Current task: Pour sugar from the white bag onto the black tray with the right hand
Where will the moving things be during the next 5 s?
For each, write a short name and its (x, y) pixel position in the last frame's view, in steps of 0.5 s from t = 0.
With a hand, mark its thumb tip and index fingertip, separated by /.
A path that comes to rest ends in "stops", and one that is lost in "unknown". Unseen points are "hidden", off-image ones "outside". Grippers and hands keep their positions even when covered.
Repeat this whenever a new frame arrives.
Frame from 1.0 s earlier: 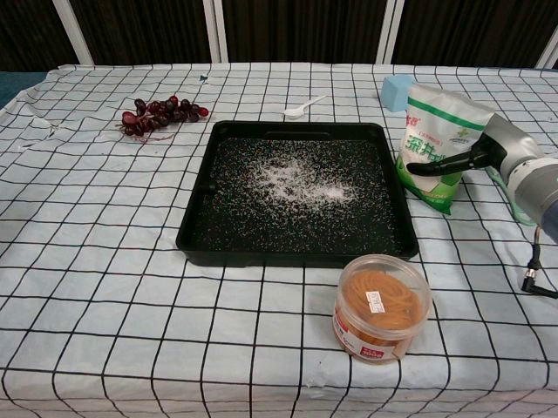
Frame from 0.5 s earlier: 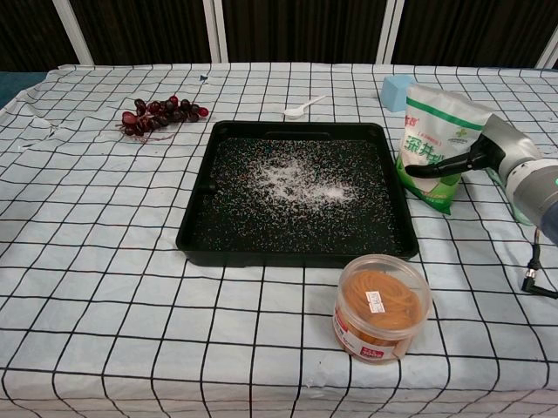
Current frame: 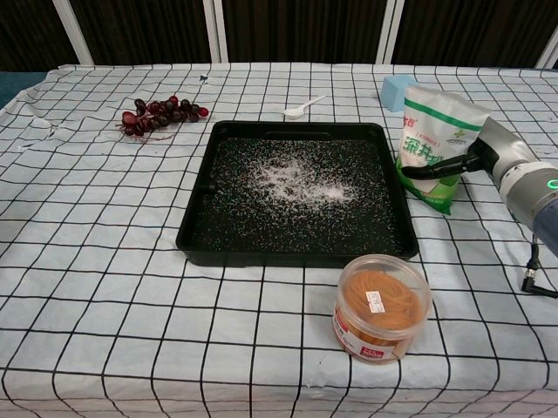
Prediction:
white and green sugar bag: (438, 148) (441, 145) (446, 124) (455, 92) (447, 90) (436, 113) (439, 125) (443, 139) (447, 144) (446, 142) (443, 139)
right robot hand: (402, 172)/(420, 139) (406, 163)/(420, 146) (411, 144)/(424, 129) (425, 126)/(432, 109) (432, 132)/(432, 111) (427, 156)/(424, 132) (433, 164)/(426, 141) (443, 177)/(432, 153) (449, 179)/(437, 156) (450, 176)/(438, 154) (448, 171)/(436, 149)

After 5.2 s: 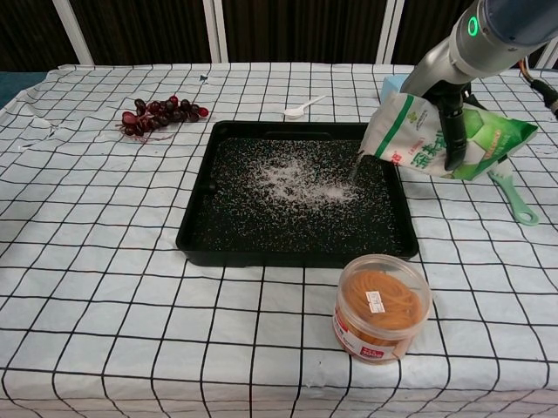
white and green sugar bag: (443, 138) (410, 132) (388, 100) (423, 87) (439, 94) (439, 115) (440, 132) (440, 144) (437, 150) (439, 153) (442, 151)
right robot hand: (447, 169)/(435, 148) (413, 168)/(404, 145) (382, 141)/(378, 120) (405, 126)/(408, 106) (410, 121)/(420, 104) (408, 139)/(420, 121) (409, 154)/(421, 136) (410, 165)/(422, 143) (412, 169)/(421, 133) (422, 164)/(434, 106) (460, 142)/(458, 87)

